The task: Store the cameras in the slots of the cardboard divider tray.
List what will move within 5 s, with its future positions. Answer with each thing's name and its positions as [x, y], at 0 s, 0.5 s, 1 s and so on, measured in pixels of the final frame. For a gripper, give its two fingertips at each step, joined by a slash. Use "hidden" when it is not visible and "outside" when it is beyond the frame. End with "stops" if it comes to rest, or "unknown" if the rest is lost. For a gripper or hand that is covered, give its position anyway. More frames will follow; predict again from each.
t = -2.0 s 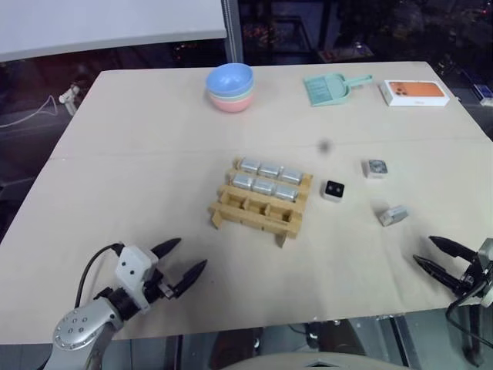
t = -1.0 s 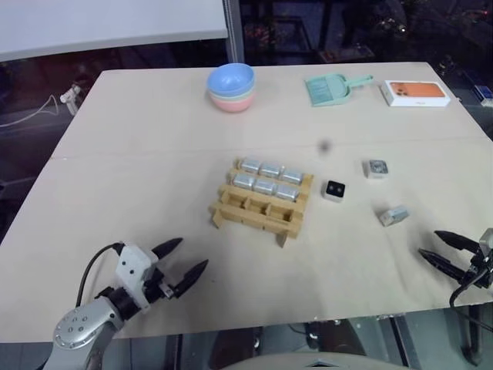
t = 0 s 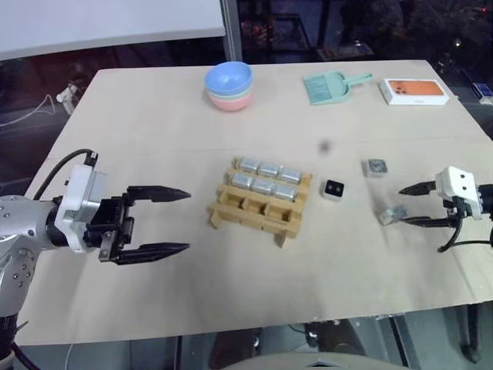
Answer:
small silver camera: [394, 216] [392, 213] [386, 206] [280, 143] [239, 178] [233, 183] [226, 187] [228, 200] stops
left gripper: [191, 196]/[190, 246] [191, 200]/[189, 250] [186, 200]/[186, 248] [152, 178]/[159, 220] [140, 167]/[149, 208] [141, 169]/[148, 209] [142, 185]/[144, 224] [142, 186]/[145, 224] [143, 184]/[145, 224] [153, 182]/[154, 222] [160, 178]/[160, 218]
right gripper: [398, 192]/[400, 220] [389, 198]/[391, 218] [387, 199]/[384, 211] [280, 138]/[276, 150] [241, 170]/[233, 183] [235, 177]/[228, 189] [228, 181]/[221, 192] [229, 193]/[222, 203] [233, 168]/[223, 196] [329, 166]/[316, 193] [385, 159]/[365, 173]

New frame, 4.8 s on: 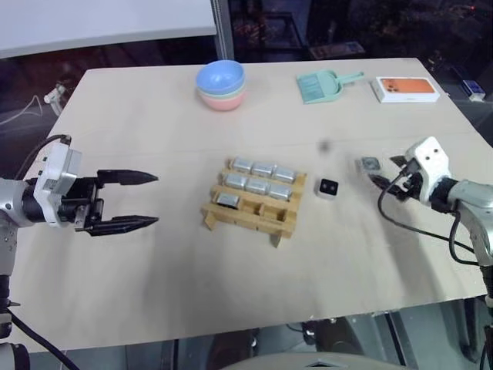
small silver camera: [370, 166] [370, 166] [370, 166] [364, 162] [322, 163] [267, 169] [256, 173] [257, 175] [262, 188] [263, 199] [264, 193]
cardboard divider tray: [256, 202] [256, 202] [256, 202] [256, 202] [256, 202] [257, 202] [257, 202] [259, 202] [264, 201] stops
left gripper: [159, 179]/[159, 219] [162, 178]/[162, 218] [161, 175]/[162, 215] [163, 177]/[164, 216] [192, 165]/[194, 198] [237, 150]/[243, 173] [251, 156]/[257, 170] [252, 160]/[258, 170] [258, 175]/[263, 188] [260, 187]/[264, 200] [262, 182]/[267, 195]
right gripper: [389, 158]/[368, 176] [380, 160]/[360, 169] [378, 162]/[357, 170] [372, 160]/[352, 168] [328, 156]/[315, 172] [269, 154]/[266, 180] [255, 157]/[257, 183] [272, 161]/[268, 195] [345, 198]/[334, 237] [415, 231]/[407, 276] [429, 233]/[422, 282]

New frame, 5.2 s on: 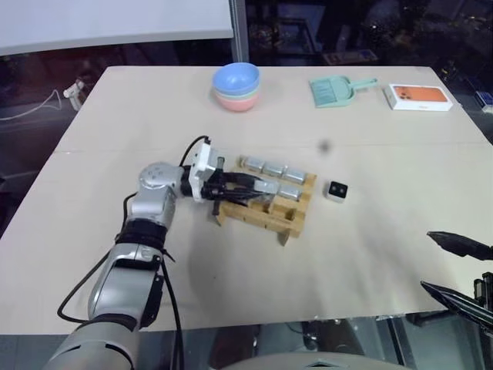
small silver camera: hidden [240, 198] [238, 198] [232, 200] [232, 200] [233, 199] [226, 198] [206, 197] [222, 200] stops
small silver camera: [264, 192] [263, 200] [259, 204] [253, 205] [253, 205] [255, 205] [247, 202] [223, 197] [243, 207] stops
silver camera with black face: [337, 192] [337, 192] [336, 192] [330, 190] [333, 190] [334, 190] [324, 182] [291, 160] [316, 171] [287, 170] [283, 179]
cardboard divider tray: [266, 200] [266, 200] [265, 201] [260, 201] [260, 201] [261, 201] [255, 198] [236, 193] [250, 201] stops
left gripper: [263, 180]/[267, 194] [259, 188]/[263, 203] [257, 174]/[254, 209] [222, 167]/[213, 206] [212, 182]/[198, 225] [216, 179]/[207, 219] [239, 168]/[237, 200] [277, 159]/[285, 178] [278, 161]/[286, 178] [280, 161]/[289, 179] [283, 157]/[289, 172]
right gripper: [427, 234]/[420, 282] [428, 230]/[419, 277] [418, 221]/[407, 265] [379, 194]/[360, 223] [345, 181]/[331, 204] [330, 180]/[320, 202] [318, 170]/[312, 190] [282, 142]/[282, 170] [308, 155]/[307, 180] [277, 152]/[280, 182] [273, 159]/[275, 190]

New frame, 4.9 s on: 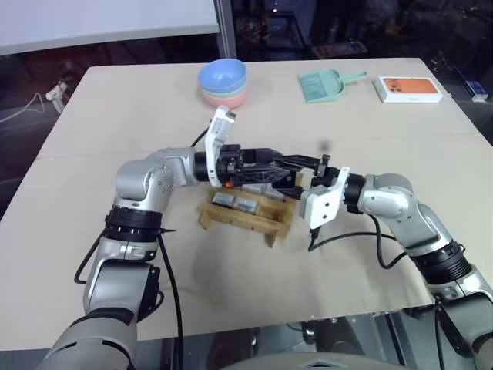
silver camera with black face: [283, 178] [281, 182] [281, 182] [282, 181] [281, 179] [281, 179] [282, 179] [284, 180] [281, 197] [280, 205] [278, 204]
left gripper: [283, 156]/[290, 172] [279, 162]/[286, 173] [279, 163]/[286, 173] [279, 161]/[286, 172] [281, 159]/[288, 175] [281, 161]/[288, 175] [280, 165]/[287, 175] [282, 166]/[290, 178] [283, 186]/[287, 200] [281, 193]/[287, 209] [279, 193]/[284, 210]
right gripper: [273, 159]/[275, 189] [270, 162]/[273, 193] [270, 162]/[273, 193] [270, 161]/[274, 192] [270, 160]/[274, 191] [270, 160]/[273, 190] [272, 155]/[274, 192] [302, 155]/[292, 197] [384, 213]/[369, 255] [419, 256]/[414, 308] [418, 257]/[415, 310]

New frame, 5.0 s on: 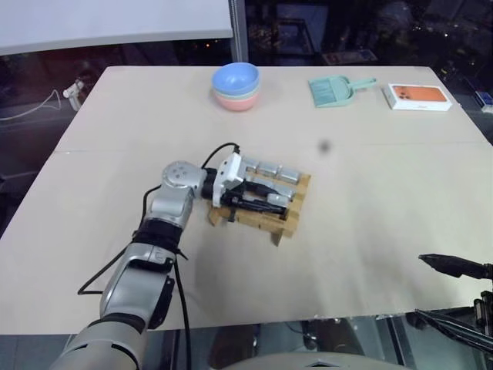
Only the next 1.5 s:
left gripper: [279, 193]/[284, 210] [284, 190]/[283, 217] [273, 164]/[272, 199] [214, 202]/[230, 228]
right gripper: [418, 257]/[415, 310] [415, 257]/[412, 311] [411, 251]/[406, 303] [404, 244]/[393, 286]

